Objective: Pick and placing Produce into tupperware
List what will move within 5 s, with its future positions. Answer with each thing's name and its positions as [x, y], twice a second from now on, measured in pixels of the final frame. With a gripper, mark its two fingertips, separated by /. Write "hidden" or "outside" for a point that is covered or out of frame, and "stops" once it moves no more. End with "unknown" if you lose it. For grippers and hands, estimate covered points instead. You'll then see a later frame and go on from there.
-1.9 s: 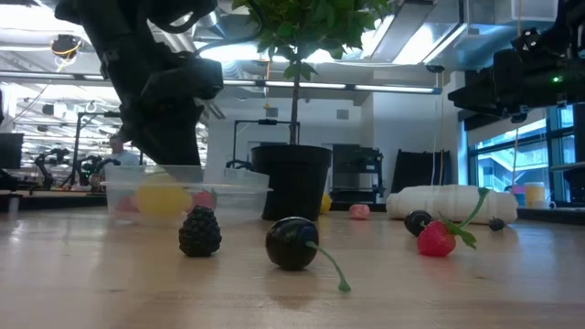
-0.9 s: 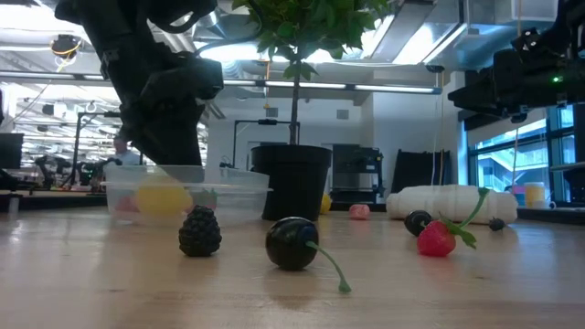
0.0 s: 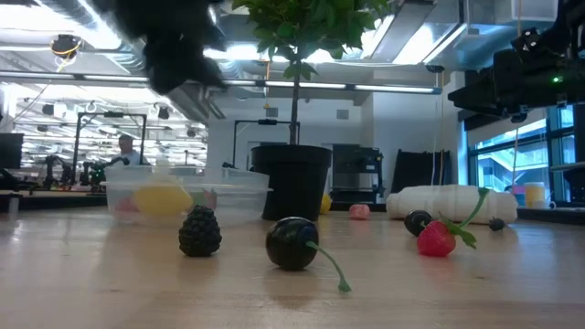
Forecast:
robot's left gripper: [229, 88]/[229, 58] [248, 35]/outside [258, 90]/[252, 59] [241, 96]/[229, 59] [235, 156]/[218, 143] [218, 208]/[201, 209] [211, 247]/[190, 259] [217, 244]/[200, 256] [216, 246]/[207, 253] [211, 221]/[201, 225] [179, 126]/[171, 128]

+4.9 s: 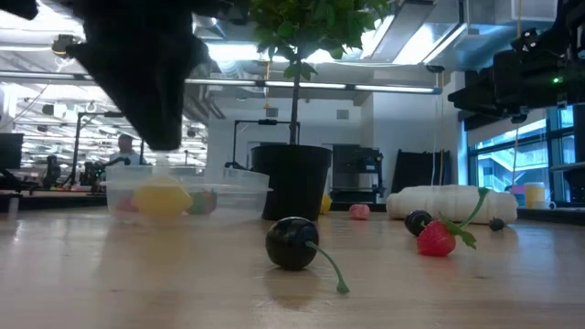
round red fruit: [204, 202] [204, 202] [204, 202] [204, 202] [213, 203] [228, 204] stops
robot's left gripper: [174, 145]/[165, 148] [179, 117]/[175, 118] [182, 163]/[181, 163] [184, 177]/[184, 177] [184, 177]/[184, 178] [188, 162]/[186, 161] [209, 78]/[197, 56] [253, 63]/[239, 38] [305, 134]/[291, 123] [321, 205]/[304, 208] [330, 239]/[311, 250]

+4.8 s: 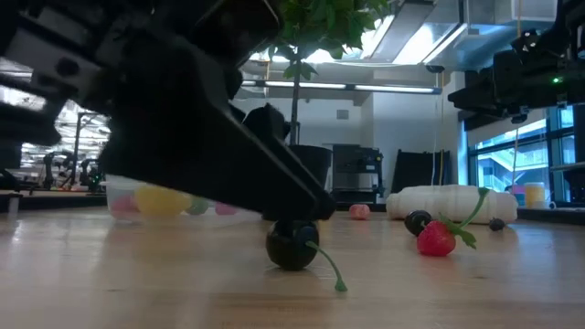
dark cherry with stem: [292, 244] [292, 244] [292, 244] [267, 207] [236, 162] [205, 116] [188, 160] [181, 182] hidden hidden hidden
robot's left gripper: [334, 212]/[315, 215] [328, 257]/[310, 272] [329, 253]/[310, 268] [326, 256]/[315, 264] [279, 158]/[265, 154] [214, 104]/[209, 104] [195, 170]/[194, 175] [198, 178]/[198, 182] [199, 178]/[199, 182] [214, 119]/[213, 117] [176, 54]/[164, 38]

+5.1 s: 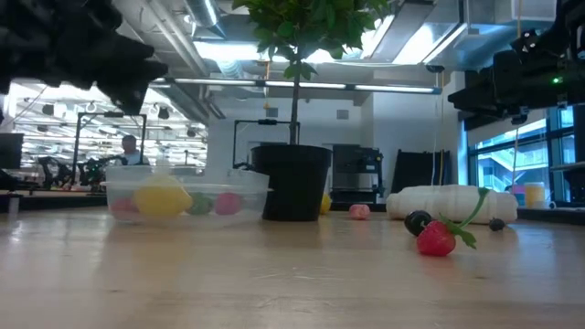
dark cherry with stem: [419, 223] [419, 223] [419, 223] [419, 223] [419, 223] [419, 223] [419, 223] [419, 223] [475, 222] [495, 222] [501, 221]
robot's left gripper: [168, 68]/[156, 53] [167, 62]/[155, 49] [178, 88]/[178, 83] [166, 84]/[167, 80] [166, 89]/[167, 86] stops
robot's right gripper: [449, 99]/[455, 105] [449, 96]/[454, 104] [449, 98]/[454, 106] [449, 98]/[454, 106] [459, 54]/[450, 65] [434, 80]/[425, 89] [427, 159]/[413, 165] [389, 202]/[378, 202] [410, 226]/[398, 226] [407, 222]/[395, 223] [424, 233]/[416, 237]

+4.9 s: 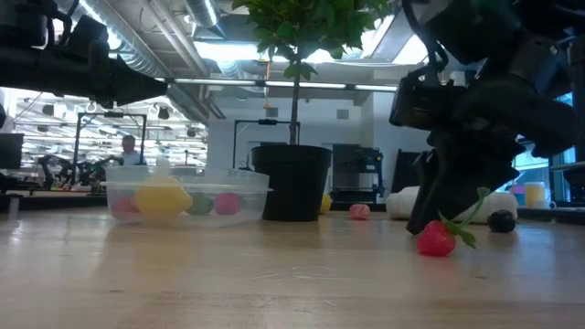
red strawberry with stem: [437, 239] [437, 239] [437, 239] [442, 239] [448, 239] [443, 237] [439, 234] [339, 172] [251, 124] [215, 159] [210, 176]
robot's right gripper: [424, 234]/[414, 236] [424, 210]/[411, 225] [396, 157]/[377, 175] [419, 216]/[393, 217] [452, 265]/[424, 256] [463, 270]/[436, 260] [458, 270]/[443, 264] [339, 190]/[334, 188] [220, 106]/[224, 106] [205, 159]/[211, 157] [203, 180]/[209, 176]

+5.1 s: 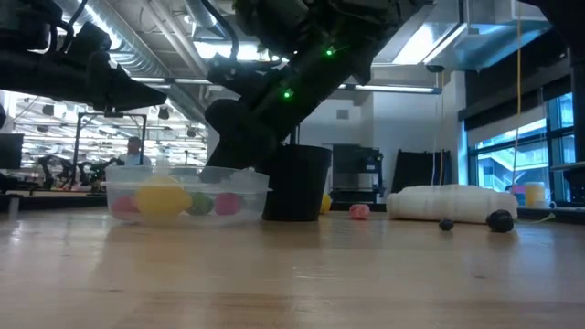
red strawberry with stem: [210, 176] [210, 176] [210, 176] [210, 176] [210, 176] [210, 176] [210, 182] [208, 205] stops
robot's right gripper: [203, 180]/[210, 177] [203, 180]/[210, 177] [203, 180]/[210, 177] [202, 179]/[210, 176] [202, 179]/[209, 176] [202, 178]/[210, 176] [201, 180]/[211, 176] [198, 179]/[216, 175] [246, 154]/[257, 152] [359, 157]/[361, 150] [422, 168]/[425, 166]

